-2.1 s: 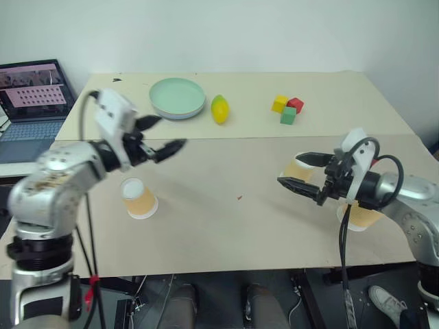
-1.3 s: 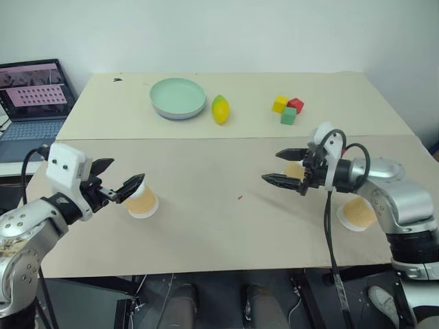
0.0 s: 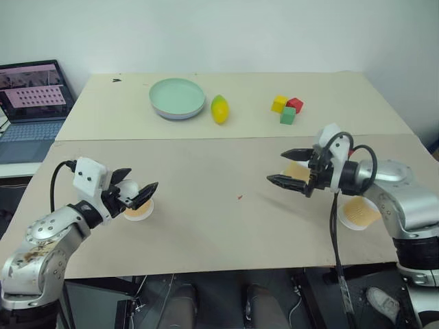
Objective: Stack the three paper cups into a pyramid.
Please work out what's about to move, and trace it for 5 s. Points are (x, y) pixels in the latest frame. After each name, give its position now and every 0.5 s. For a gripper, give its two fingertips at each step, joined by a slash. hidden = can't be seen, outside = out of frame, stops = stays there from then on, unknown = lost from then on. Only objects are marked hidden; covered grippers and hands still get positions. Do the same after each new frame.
tan paper cup: (134, 200) (134, 200) (134, 200) (132, 201) (140, 196) (167, 174) (217, 167) (226, 177) stops
left gripper: (158, 182)/(132, 169) (148, 178)/(121, 163) (152, 191)/(126, 176) (150, 191)/(122, 177) (150, 190)/(129, 178) (177, 169)/(158, 155) (226, 165)/(212, 147) (237, 180)/(226, 156) (234, 155)/(221, 131) (235, 138)/(220, 111) (238, 157)/(225, 130)
right gripper: (267, 178)/(281, 154) (265, 182)/(278, 159) (264, 180)/(277, 157) (264, 180)/(278, 157) (266, 180)/(280, 158) (267, 180)/(282, 157) (272, 181)/(291, 159) (278, 182)/(300, 162) (286, 183)/(309, 163) (312, 184)/(337, 166) (347, 185)/(376, 172)

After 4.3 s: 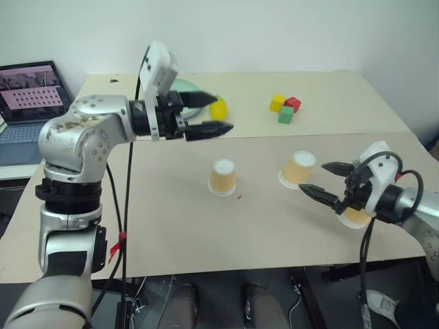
tan paper cup: (298, 171) (298, 171) (298, 171) (298, 171) (298, 171) (298, 171) (296, 170) (279, 163) (261, 177) (252, 176) (252, 179)
left gripper: (233, 126)/(217, 99) (237, 157)/(224, 130) (240, 158)/(228, 130) (237, 160)/(224, 134) (234, 157)/(219, 130) (233, 156)/(218, 130) (232, 157)/(217, 131) (229, 159)/(215, 132) (229, 159)/(214, 131) stops
right gripper: (298, 185)/(321, 166) (332, 182)/(360, 167) (368, 190)/(401, 179) (294, 165)/(318, 149) (294, 156)/(317, 141) (291, 160)/(312, 145) (289, 167)/(307, 154) (272, 165)/(289, 146) (255, 178)/(271, 160) (246, 178)/(261, 160) (241, 183)/(257, 161)

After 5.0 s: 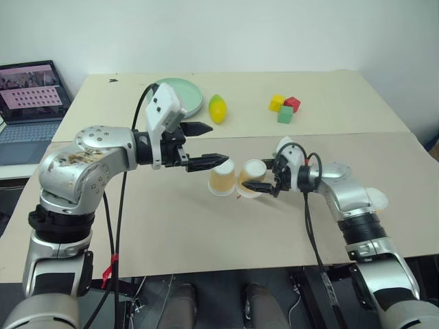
tan paper cup: (359, 207) (359, 207) (359, 207) (359, 207) (359, 207) (355, 206) (343, 193) (292, 157) (257, 141) (244, 147) (250, 147)
left gripper: (229, 158)/(213, 128) (236, 163)/(222, 135) (242, 169)/(231, 141) (247, 172)/(237, 143) (242, 169)/(232, 139) (240, 167)/(229, 137) (236, 165)/(225, 135) (228, 169)/(216, 139) (224, 174)/(211, 145) stops
right gripper: (241, 183)/(257, 161) (295, 187)/(315, 172) (348, 191)/(373, 183) (377, 194)/(403, 191) (365, 198)/(389, 195) (349, 194)/(373, 190) (334, 179)/(358, 174) (283, 146)/(303, 134) (248, 131)/(265, 116) (232, 138)/(248, 123) (239, 140)/(254, 123)

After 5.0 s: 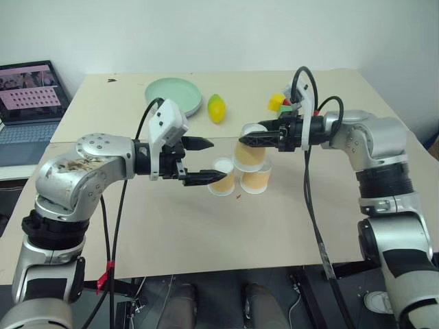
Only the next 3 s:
tan paper cup: (250, 147) (248, 141) (239, 148) (240, 149) (243, 148) stops
right gripper: (239, 140)/(254, 123) (236, 133)/(252, 114) (227, 142)/(242, 124) (227, 143)/(243, 124) (231, 142)/(246, 122) (233, 141)/(248, 122) (239, 135)/(250, 121)

